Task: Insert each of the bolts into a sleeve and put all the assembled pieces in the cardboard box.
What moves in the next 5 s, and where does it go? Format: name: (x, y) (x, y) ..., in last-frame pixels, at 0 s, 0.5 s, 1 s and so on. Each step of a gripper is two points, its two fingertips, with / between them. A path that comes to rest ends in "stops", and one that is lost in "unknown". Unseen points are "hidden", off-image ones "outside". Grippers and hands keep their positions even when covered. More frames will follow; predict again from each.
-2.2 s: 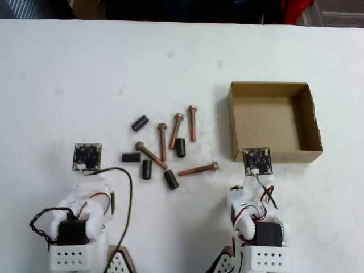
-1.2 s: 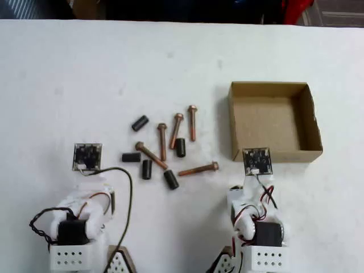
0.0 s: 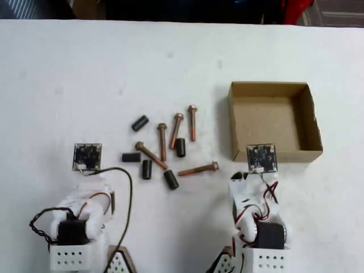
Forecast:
right gripper: (239, 172)/(245, 173) (252, 157)/(257, 157) (264, 141)/(269, 141) (236, 140)/(246, 138) (199, 144)/(213, 139) (177, 146)/(192, 141) (178, 148)/(192, 143) (179, 149)/(191, 145) (188, 146)/(198, 142) (200, 141)/(211, 136) (206, 145)/(217, 140)

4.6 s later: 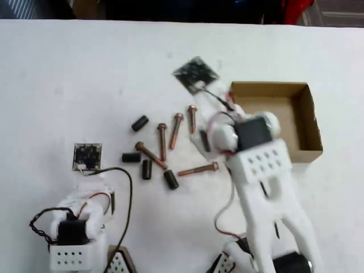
left gripper: (96, 192)/(100, 192) (96, 192)/(100, 192) (96, 192)/(100, 192) (93, 190)/(97, 190) (79, 182)/(84, 183) (77, 181)/(81, 181) (77, 181)/(81, 181) (63, 158)/(68, 159) (98, 142)/(104, 144) (129, 134)/(137, 138) (144, 133)/(157, 136)
right gripper: (203, 140)/(214, 135) (207, 146)/(218, 142) (211, 152)/(222, 148) (215, 157)/(226, 153) (216, 155)/(228, 152) (208, 162)/(219, 158) (208, 162)/(219, 158) (207, 163)/(218, 159) (206, 164)/(218, 160) (209, 162)/(221, 159) (216, 159)/(228, 156)

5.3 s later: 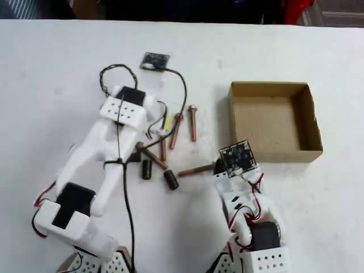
black sleeve: hidden hidden hidden hidden hidden hidden hidden (200, 147) (179, 145) (173, 143) (173, 144)
copper bolt: (163, 142) (163, 142) (163, 142) (163, 140) (163, 137) (163, 134) (160, 129) (154, 126) (144, 101) (152, 105) (164, 111)
black sleeve: (147, 169) (147, 169) (147, 169) (146, 170) (143, 171) (140, 172) (138, 173) (138, 173) (138, 173) hidden hidden
left gripper: (143, 126)/(162, 129) (146, 133)/(165, 134) (152, 133)/(169, 133) (155, 135)/(170, 135) (157, 131)/(169, 133) (160, 128)/(168, 130) (160, 121)/(166, 124) (153, 114)/(159, 117) (143, 103)/(151, 106) (148, 104)/(159, 106) (161, 110)/(172, 112)
right gripper: (219, 158)/(230, 155) (219, 158)/(230, 155) (219, 158)/(230, 155) (219, 158)/(230, 155) (218, 159)/(230, 156) (218, 159)/(229, 156) (210, 155)/(222, 151) (192, 146)/(205, 140) (171, 144)/(185, 137) (165, 143)/(179, 136) (165, 144)/(179, 136)

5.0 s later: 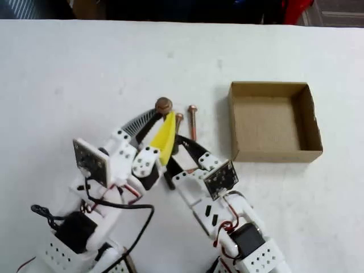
black sleeve: (173, 144) (172, 144) (172, 144) (173, 143) (173, 143) (177, 142) (177, 143) (180, 144) (189, 143) (190, 143) (202, 145)
copper bolt: (164, 110) (166, 115) (167, 116) (169, 121) (172, 125) (177, 134) (176, 139) (180, 143) (189, 141) (190, 141) (202, 143)
left gripper: (160, 110)/(172, 111) (162, 114)/(173, 116) (163, 115)/(173, 117) (166, 120)/(176, 122) (168, 125)/(178, 127) (170, 126)/(184, 131) (159, 120)/(190, 135) (144, 104)/(181, 116) (92, 111)/(98, 113) (80, 138)/(84, 139) (80, 151)/(85, 152)
right gripper: (165, 144)/(179, 136) (165, 144)/(178, 136) (165, 144)/(178, 136) (166, 142)/(180, 135) (166, 142)/(180, 135) (168, 141)/(184, 134) (168, 141)/(184, 135) (171, 145)/(186, 136) (180, 142)/(196, 136) (182, 142)/(197, 135) (194, 144)/(209, 140)

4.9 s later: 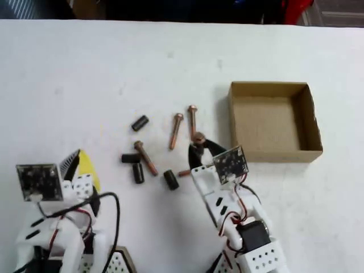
black sleeve: (198, 146) (227, 144) (262, 128) hidden hidden (248, 125) (248, 124) (249, 123) hidden hidden hidden
copper bolt: (198, 143) (227, 142) (262, 127) (258, 125) (253, 125) (249, 129) stops
left gripper: (78, 149)/(82, 150) (93, 161)/(98, 161) (98, 181)/(103, 181) (100, 188)/(104, 188) stops
right gripper: (191, 144)/(205, 140) (218, 142)/(233, 138) (253, 127)/(268, 127) (252, 118)/(265, 117) (248, 119)/(260, 118) (244, 124)/(256, 123) (240, 114)/(256, 112) (236, 110)/(254, 107) (231, 122)/(250, 117) (226, 134)/(245, 127) (218, 146)/(236, 139)

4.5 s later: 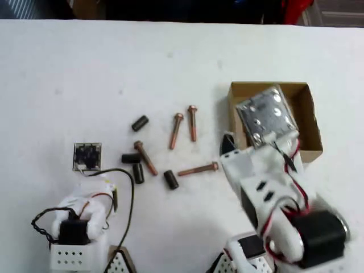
left gripper: (101, 189)/(105, 189) (101, 189)/(105, 189) (101, 189)/(105, 189) (101, 189)/(105, 189) (101, 189)/(105, 189) (101, 189)/(105, 189) (95, 188)/(100, 188) (89, 188)/(93, 187) stops
right gripper: (226, 134)/(245, 127) (218, 146)/(236, 139) (210, 158)/(227, 151) (206, 158)/(223, 150) (203, 154)/(220, 147) (200, 151)/(217, 144) (191, 158)/(208, 150) (181, 168)/(196, 159) (166, 178)/(180, 168) (161, 184)/(174, 174) (162, 185)/(175, 176)

